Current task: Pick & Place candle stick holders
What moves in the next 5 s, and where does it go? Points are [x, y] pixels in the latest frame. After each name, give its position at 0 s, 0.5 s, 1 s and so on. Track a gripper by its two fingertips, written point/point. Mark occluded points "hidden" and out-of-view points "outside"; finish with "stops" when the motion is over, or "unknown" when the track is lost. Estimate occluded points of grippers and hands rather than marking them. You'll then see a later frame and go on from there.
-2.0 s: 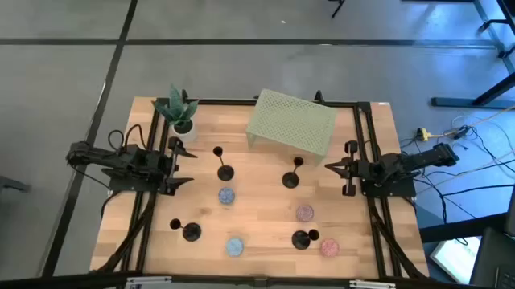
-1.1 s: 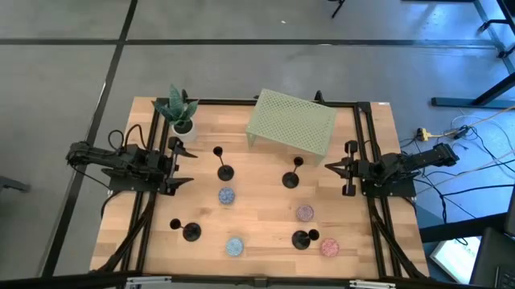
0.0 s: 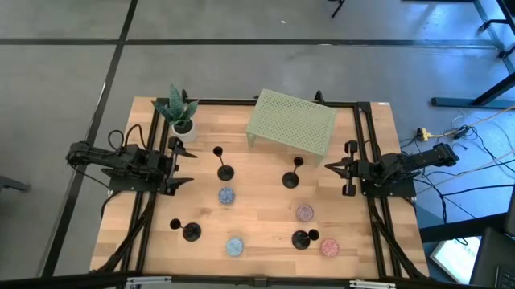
robot's left gripper: [198, 158]/[194, 179] [198, 158]/[194, 179] [198, 158]/[194, 179] [198, 158]/[194, 179] [198, 158]/[194, 179] [198, 158]/[194, 179] [198, 158]/[194, 179] [198, 158]/[194, 179] [197, 158]/[193, 179] [192, 160]/[184, 181] [197, 149]/[193, 168]
robot's right gripper: [325, 166]/[325, 166] [325, 166]/[325, 166] [325, 166]/[325, 166] [325, 166]/[325, 166] [325, 166]/[325, 166] [325, 166]/[325, 166] [325, 166]/[325, 166] [327, 170]/[327, 169] [337, 163]/[337, 162] [351, 157]/[351, 157] [341, 160]/[341, 160]

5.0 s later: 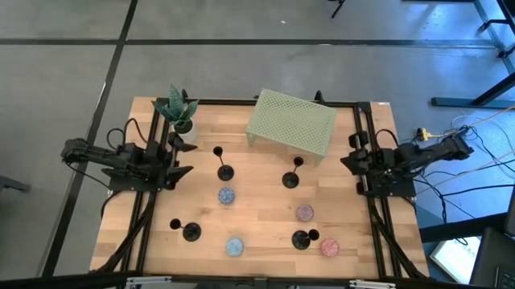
black candlestick holder: [224, 165] [224, 165] [224, 165] [224, 165] [224, 165] [224, 165] [230, 160] [237, 155] [248, 136] [262, 102] [266, 89]
robot's left gripper: [197, 149]/[193, 168] [197, 147]/[195, 165] [205, 149]/[205, 160] [211, 143]/[213, 159] [215, 145]/[220, 159] [221, 144]/[226, 159] [222, 146]/[225, 153] [227, 143]/[229, 151] [250, 114]/[252, 122] [263, 72]/[266, 78] [263, 63]/[267, 69]
robot's right gripper: [341, 160]/[341, 160] [335, 162]/[335, 162] [328, 161]/[328, 154] [325, 165]/[325, 152] stops

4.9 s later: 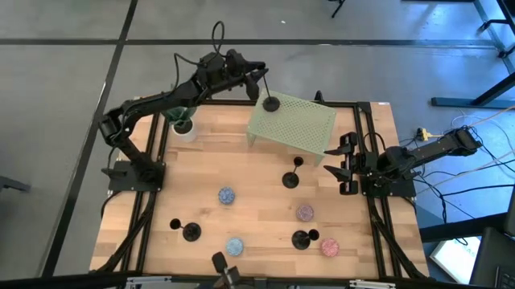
robot's left gripper: [263, 63]/[267, 69] [262, 62]/[266, 68] [261, 62]/[266, 69] [261, 61]/[267, 70] [265, 68]/[271, 77] [250, 91]/[252, 103] [218, 128]/[218, 140] [197, 177]/[191, 189] [178, 205]/[169, 215] [177, 211]/[168, 222] [185, 213]/[176, 225]

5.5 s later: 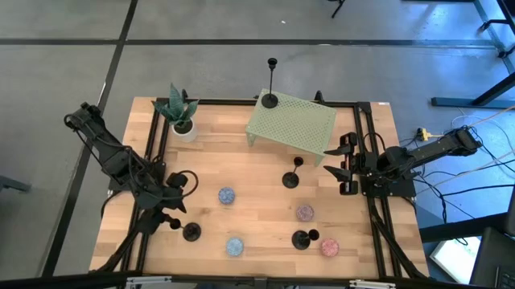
robot's left gripper: [186, 213]/[179, 223] [181, 215]/[174, 224] [177, 218]/[169, 227] [175, 216]/[169, 226] [173, 206]/[169, 217] [176, 212]/[172, 222] [178, 217]/[173, 227] [179, 215]/[175, 225] [177, 218]/[173, 228] [181, 214]/[178, 223] [183, 219]/[179, 229]

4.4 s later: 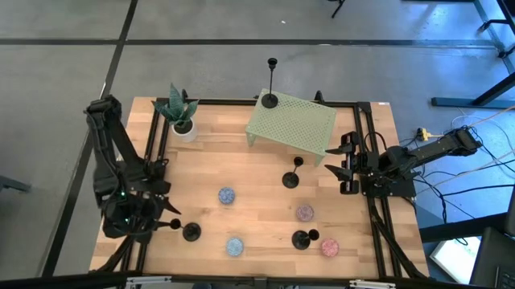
black candlestick holder: [186, 230] [186, 230] [190, 227] [194, 224] [200, 221] [232, 165] [246, 126] [251, 108] [253, 109] stops
robot's left gripper: [181, 214]/[178, 224] [182, 220]/[178, 230] [188, 223]/[184, 232] [186, 231]/[186, 232] [200, 221]/[200, 222] [234, 154]/[234, 155] [251, 108]/[251, 109] [253, 102]/[253, 103] [253, 103]/[254, 103] stops

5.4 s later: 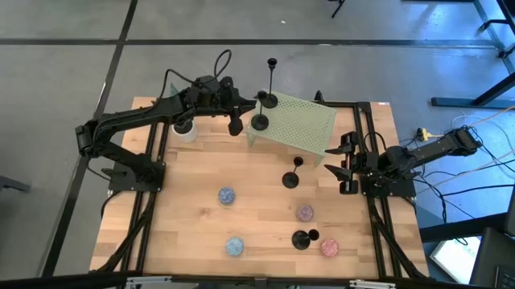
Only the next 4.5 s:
robot's left gripper: [254, 104]/[255, 107] [250, 112]/[251, 112] [253, 121]/[253, 121] [255, 124]/[255, 124] [255, 124]/[255, 124] [241, 130]/[241, 130] [222, 152]/[222, 153] [218, 151]/[218, 152] [220, 145]/[220, 149] [220, 140]/[220, 145]
robot's right gripper: [325, 165]/[325, 151] [325, 165]/[325, 152] [324, 165]/[325, 152] [324, 166]/[324, 152] [324, 166]/[324, 152] [315, 163]/[316, 151] [305, 166]/[307, 155] [297, 166]/[298, 155] [291, 168]/[292, 157] [290, 166]/[290, 161]

